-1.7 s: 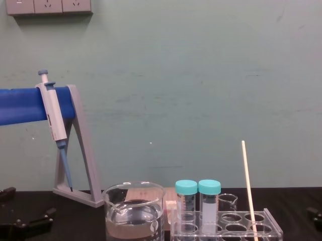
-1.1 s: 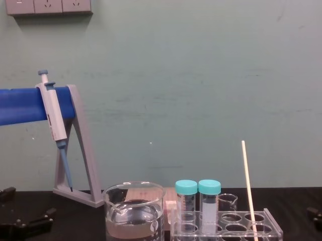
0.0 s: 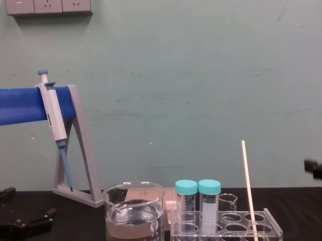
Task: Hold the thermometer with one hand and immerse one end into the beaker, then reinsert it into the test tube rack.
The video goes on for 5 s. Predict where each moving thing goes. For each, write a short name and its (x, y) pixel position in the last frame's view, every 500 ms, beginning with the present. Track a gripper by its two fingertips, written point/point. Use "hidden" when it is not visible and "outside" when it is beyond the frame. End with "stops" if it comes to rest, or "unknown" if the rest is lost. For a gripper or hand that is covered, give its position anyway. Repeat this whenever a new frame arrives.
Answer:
white rod thermometer: (251, 200) (251, 200) (251, 200) (251, 200) (251, 200) (251, 200) (251, 200) (251, 199) (251, 190) (259, 144) (237, 75)
right gripper: (306, 165)/(321, 161) (282, 165)/(299, 162) (257, 164)/(277, 163) (232, 163)/(254, 165) (228, 168)/(248, 168) (229, 169)/(245, 169) (234, 169)/(243, 169) (240, 170)/(242, 169) (241, 160)/(244, 160) (250, 115)/(254, 115) (232, 47)/(236, 48)

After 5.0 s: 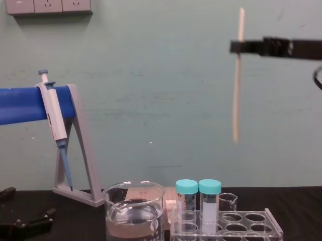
white rod thermometer: (237, 75) (182, 77) (145, 94) (135, 133) (131, 150) (130, 159) (131, 165) (131, 169) stops
right gripper: (232, 47)/(236, 48) (176, 47)/(180, 48) (137, 63)/(141, 64) (126, 103)/(130, 103) (121, 120)/(125, 119) (120, 130)/(124, 129) (121, 135)/(125, 134) (120, 139)/(124, 138) stops

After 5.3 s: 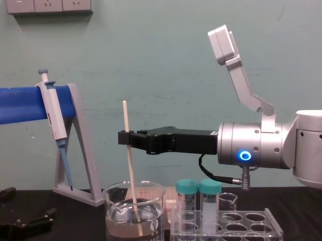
white rod thermometer: (131, 169) (131, 169) (131, 169) (131, 169) (131, 168) (130, 157) (155, 140) (198, 124) (238, 116) (256, 140) (250, 152)
right gripper: (120, 139)/(124, 138) (120, 139)/(124, 138) (120, 139)/(124, 138) (120, 139)/(124, 138) (120, 138)/(124, 137) (120, 127)/(124, 126) (146, 110)/(150, 110) (190, 95)/(194, 95) (230, 88)/(234, 88) (247, 111)/(251, 111) (241, 124)/(245, 123)

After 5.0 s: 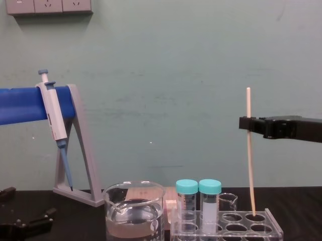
white rod thermometer: (250, 152) (247, 167) (245, 179) (245, 180) (245, 181) (247, 183) (247, 186) (247, 187) (248, 190) (246, 198) (246, 198)
right gripper: (241, 124)/(245, 123) (237, 139)/(241, 138) (235, 150)/(239, 149) (235, 152)/(239, 151) (234, 153)/(238, 152) (236, 156)/(241, 154) (236, 159)/(241, 158) (231, 161)/(241, 158) (227, 162)/(242, 157) (231, 148)/(257, 142) (255, 143)/(290, 138)

